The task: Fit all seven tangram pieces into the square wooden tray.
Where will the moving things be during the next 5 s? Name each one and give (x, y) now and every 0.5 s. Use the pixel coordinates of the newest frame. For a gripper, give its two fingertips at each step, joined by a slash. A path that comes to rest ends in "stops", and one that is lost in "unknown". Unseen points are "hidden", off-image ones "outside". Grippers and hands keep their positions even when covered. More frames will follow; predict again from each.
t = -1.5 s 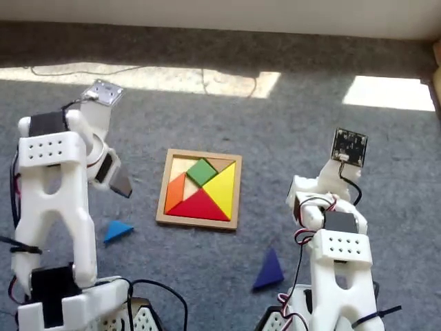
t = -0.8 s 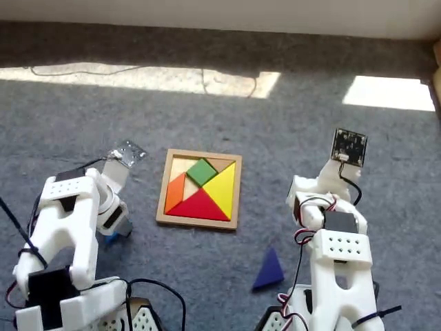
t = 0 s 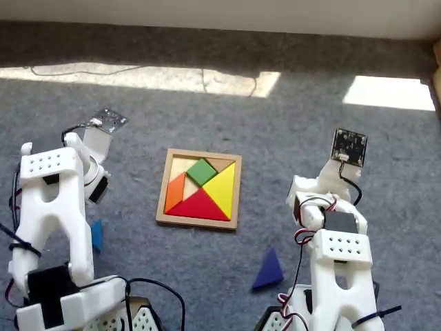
small blue triangle: (95, 234) (95, 234) (95, 234) (95, 234) hidden hidden hidden hidden hidden (197, 175) hidden
left gripper: (77, 201)/(91, 205) (80, 214)/(101, 217) (84, 226)/(112, 229) (85, 235)/(117, 238) (81, 232)/(105, 235) (77, 229)/(92, 232) (75, 216)/(90, 219) (122, 189)/(137, 192) (169, 179)/(185, 183) (187, 186)/(207, 191) (181, 190)/(207, 194)

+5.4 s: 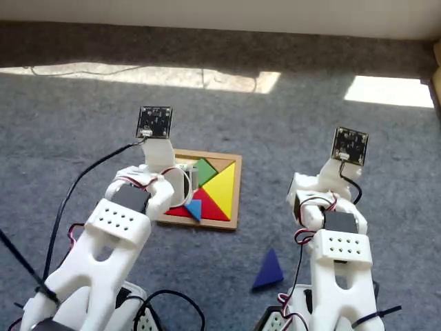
small blue triangle: (194, 208) hidden (194, 208) (196, 205) (198, 201) hidden (191, 185) (191, 185) hidden hidden (191, 185)
left gripper: (169, 179)/(195, 179) (177, 201)/(198, 207) (173, 212)/(188, 217) (178, 208)/(189, 214) (187, 200)/(198, 204) (187, 199)/(198, 204) (176, 183)/(190, 189) (191, 187)/(212, 196) (230, 218)/(256, 232) (246, 250)/(266, 264) (255, 263)/(270, 276)
right gripper: (308, 208)/(314, 209) (308, 208)/(314, 209) (308, 208)/(314, 209) (308, 208)/(314, 209) (308, 208)/(314, 209) (308, 208)/(314, 209) (308, 208)/(314, 209) (322, 209)/(327, 210) (344, 211)/(349, 213) (350, 212)/(355, 215) (354, 213)/(359, 216)

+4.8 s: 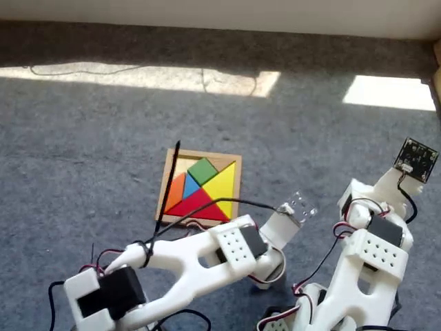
left gripper: (256, 270)/(271, 283) (253, 252)/(268, 265) (251, 235)/(265, 246) (250, 225)/(264, 237) (251, 222)/(265, 233) (251, 219)/(272, 233) (254, 220)/(278, 237) (257, 216)/(275, 228) (256, 214)/(271, 225) (254, 203)/(267, 214) (215, 173)/(229, 182)
right gripper: (354, 213)/(359, 216) (354, 213)/(359, 216) (354, 213)/(359, 216) (354, 213)/(359, 216) (354, 213)/(359, 216) (354, 213)/(359, 216) (354, 213)/(359, 216) (354, 213)/(359, 216) (354, 213)/(359, 216) (351, 211)/(357, 214) (344, 207)/(350, 209)

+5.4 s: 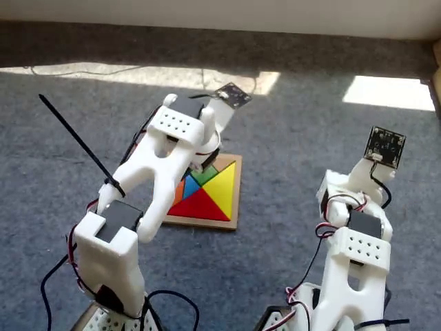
purple triangle: hidden (189, 173) (189, 172) (186, 169) (184, 167) stops
left gripper: (185, 165)/(199, 173) (184, 168)/(205, 177) (180, 165)/(201, 174) (167, 162)/(187, 169) (153, 159)/(172, 164) (140, 155)/(158, 159) (130, 159)/(150, 160) (120, 163)/(142, 162) (117, 171)/(134, 170) (123, 200)/(136, 199) (123, 223)/(134, 224)
right gripper: (333, 204)/(339, 206) (333, 204)/(339, 206) (333, 204)/(339, 206) (333, 204)/(339, 206) (333, 204)/(339, 206) (333, 204)/(338, 206) (328, 194)/(334, 195) (324, 183)/(329, 184) (298, 200)/(304, 201) (294, 228)/(299, 228) (298, 242)/(304, 243)

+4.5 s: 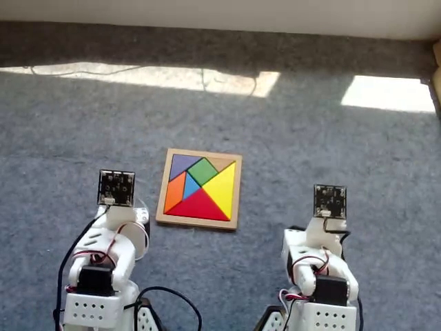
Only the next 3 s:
left gripper: (123, 200)/(136, 199) (123, 223)/(134, 224) (123, 247)/(131, 249) stops
right gripper: (294, 228)/(299, 228) (298, 242)/(304, 243) (303, 257)/(309, 258) stops

